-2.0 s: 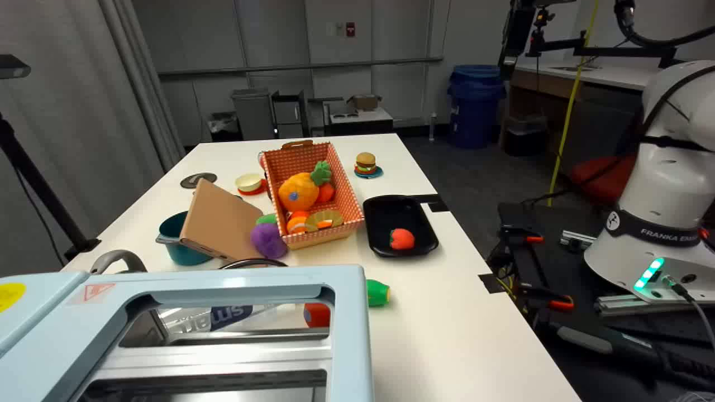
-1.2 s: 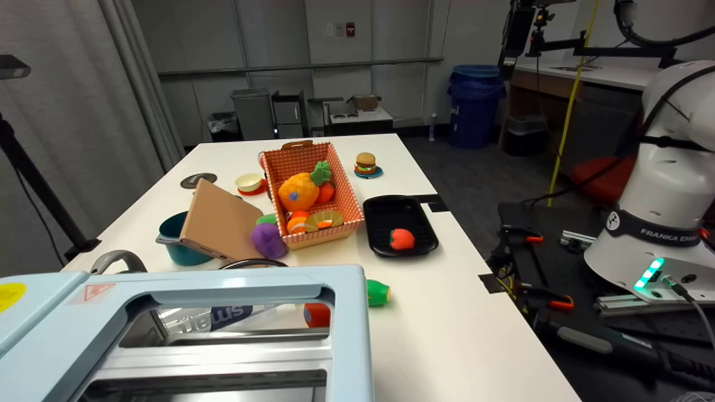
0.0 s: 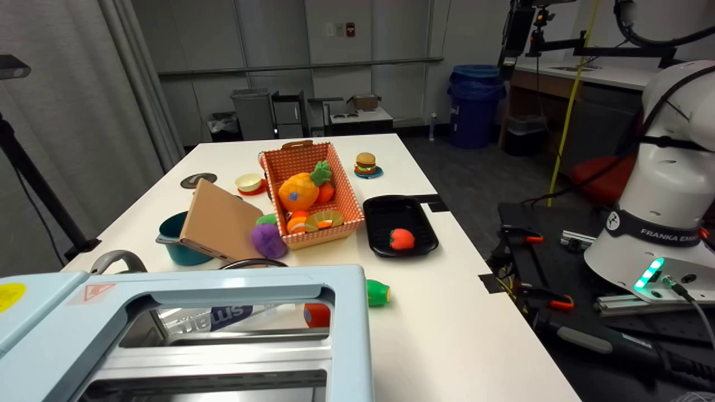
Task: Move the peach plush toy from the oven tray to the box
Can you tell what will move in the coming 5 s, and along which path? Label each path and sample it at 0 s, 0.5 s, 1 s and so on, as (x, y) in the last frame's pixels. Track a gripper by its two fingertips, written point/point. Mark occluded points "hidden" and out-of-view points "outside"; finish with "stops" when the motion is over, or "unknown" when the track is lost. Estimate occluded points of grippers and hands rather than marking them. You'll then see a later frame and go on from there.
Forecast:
gripper: (503, 66)/(503, 78) (502, 67)/(503, 79) (504, 69)/(506, 82) (518, 72)/(523, 86) (522, 71)/(530, 86) (514, 75)/(522, 91) (487, 103)/(493, 122) (471, 120)/(482, 142) (454, 144)/(476, 172) (434, 174)/(452, 200) (418, 190)/(436, 217)

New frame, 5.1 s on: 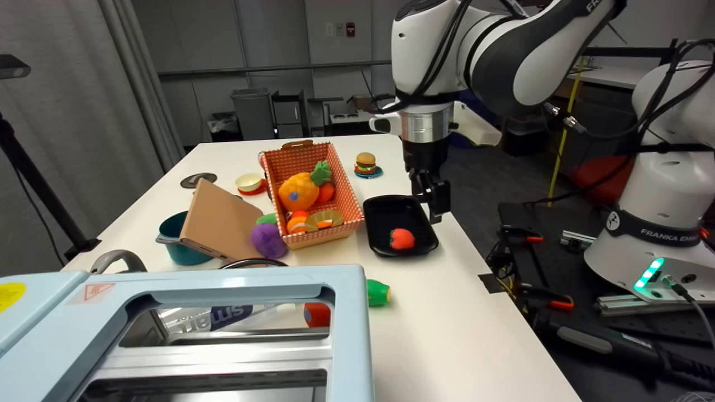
gripper: (417, 193)/(434, 220) (419, 222)/(436, 249) (414, 232)/(431, 257) (385, 212)/(401, 236) (393, 211)/(407, 234) (403, 219)/(417, 242) (404, 223)/(419, 245) (398, 223)/(414, 246) (398, 233)/(417, 257) (399, 233)/(418, 257) (401, 237)/(409, 247)

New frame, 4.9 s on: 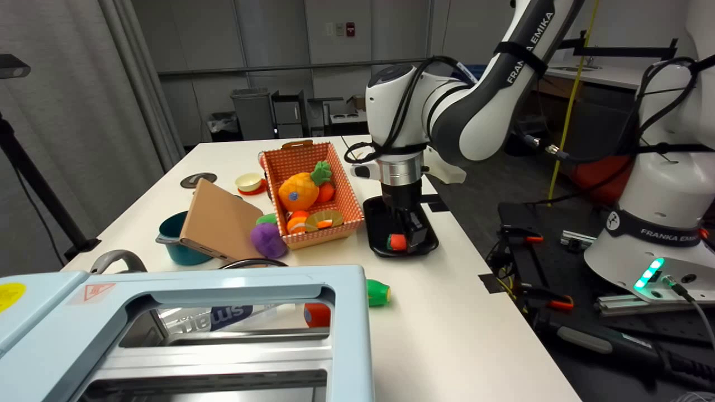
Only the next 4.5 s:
peach plush toy: (399, 241) (391, 229) (383, 216) (373, 211) (360, 210) (350, 210) (349, 209) stops
gripper: (401, 237)/(411, 250) (400, 234)/(402, 237) (390, 218)/(392, 220) (370, 194)/(371, 196) (357, 194)/(358, 196) (353, 207)/(354, 209) (351, 208)/(351, 211) (350, 200)/(355, 218) (350, 193)/(356, 220) (359, 182)/(364, 209)

